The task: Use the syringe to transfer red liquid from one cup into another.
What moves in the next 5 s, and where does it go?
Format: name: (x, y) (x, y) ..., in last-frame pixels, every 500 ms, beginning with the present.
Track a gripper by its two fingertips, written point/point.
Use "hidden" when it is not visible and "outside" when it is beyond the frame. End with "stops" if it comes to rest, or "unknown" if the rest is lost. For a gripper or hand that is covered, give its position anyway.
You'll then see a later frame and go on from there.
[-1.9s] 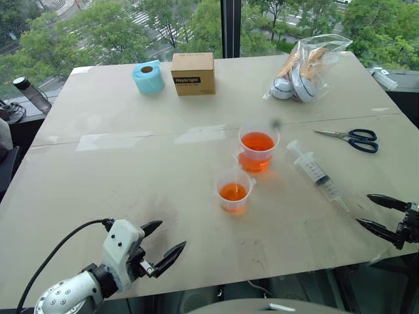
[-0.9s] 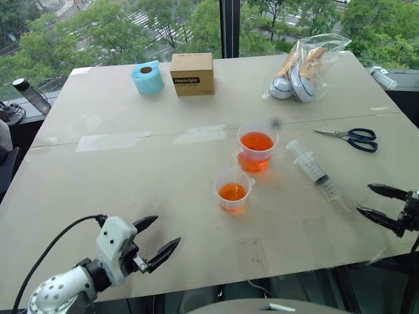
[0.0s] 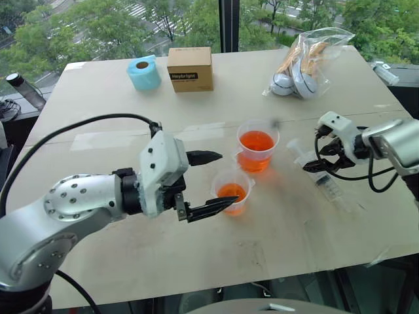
clear plastic syringe: (317, 174) (311, 135) (305, 97) (297, 56) (274, 68) (259, 82) (257, 89) (256, 92) (254, 94) stops
left gripper: (223, 156)/(238, 196) (205, 124)/(225, 163) (188, 91)/(211, 130) (172, 48)/(200, 88) (213, 8)/(236, 15) (247, 4)/(271, 31) (259, 28)/(270, 39) (260, 42)/(270, 54) (261, 48)/(273, 66) (263, 40)/(274, 55) (264, 40)/(274, 53)
right gripper: (318, 153)/(302, 168) (313, 116)/(296, 131) (307, 80)/(290, 93) (300, 40)/(283, 50) (281, 52)/(258, 63) (267, 75)/(244, 86) (265, 83)/(242, 95) (264, 84)/(241, 96) (262, 84)/(239, 96) stops

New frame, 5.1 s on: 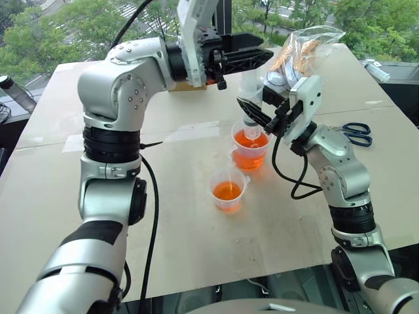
clear plastic syringe: (251, 95) (249, 102) (246, 109) (247, 112) (248, 115) (251, 111) (255, 104) (256, 103) (256, 102) (255, 103) (252, 106)
left gripper: (264, 41)/(274, 54) (262, 55)/(271, 69) (261, 69)/(269, 84) (261, 77)/(269, 91) (262, 81)/(270, 95) (265, 76)/(273, 89) (268, 67)/(277, 80) (268, 65)/(277, 77) (269, 62)/(278, 75) (269, 59)/(279, 73) (268, 51)/(281, 71)
right gripper: (260, 86)/(236, 98) (258, 91)/(235, 102) (255, 96)/(233, 106) (256, 96)/(234, 107) (258, 98)/(236, 108) (260, 95)/(238, 105) (264, 88)/(241, 99) (264, 89)/(241, 99) (264, 89)/(241, 99) (263, 91)/(241, 102) (260, 98)/(238, 108)

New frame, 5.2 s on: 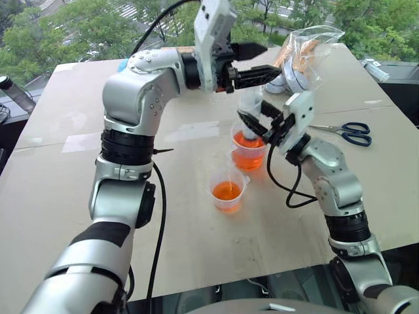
clear plastic syringe: (251, 107) (256, 97) (265, 80) (265, 78) (267, 80) (248, 98) (232, 124) (227, 145) (228, 147) stops
left gripper: (268, 48)/(282, 71) (239, 34)/(262, 60) (206, 29)/(232, 49) (198, 46)/(222, 68) (192, 58)/(215, 82) (197, 39)/(218, 65) (209, 30)/(224, 62) (227, 55)/(232, 96) (233, 100)/(231, 141) (236, 106)/(235, 138) (239, 112)/(239, 135)
right gripper: (259, 100)/(237, 111) (265, 86)/(243, 95) (274, 63)/(251, 70) (275, 60)/(250, 69) (276, 61)/(252, 71) (259, 84)/(232, 95) (243, 109)/(216, 127) (237, 129)/(213, 153) (238, 130)/(214, 154) stops

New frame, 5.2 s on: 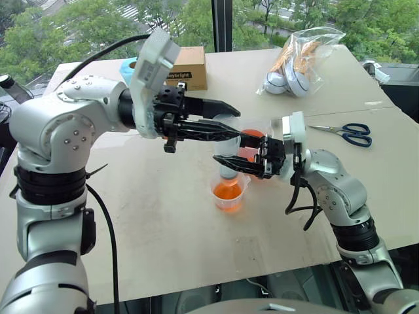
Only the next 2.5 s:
clear plastic syringe: (227, 150) (228, 150) (229, 149) (230, 145) (243, 131) (315, 158)
left gripper: (240, 114)/(240, 133) (242, 114)/(242, 136) (244, 113)/(244, 140) (249, 108)/(249, 143) (223, 31)/(230, 62) (150, 116)/(167, 135)
right gripper: (236, 133)/(213, 157) (237, 131)/(214, 153) (239, 128)/(215, 149) (241, 122)/(217, 142) (261, 109)/(233, 121) (313, 130)/(299, 143)

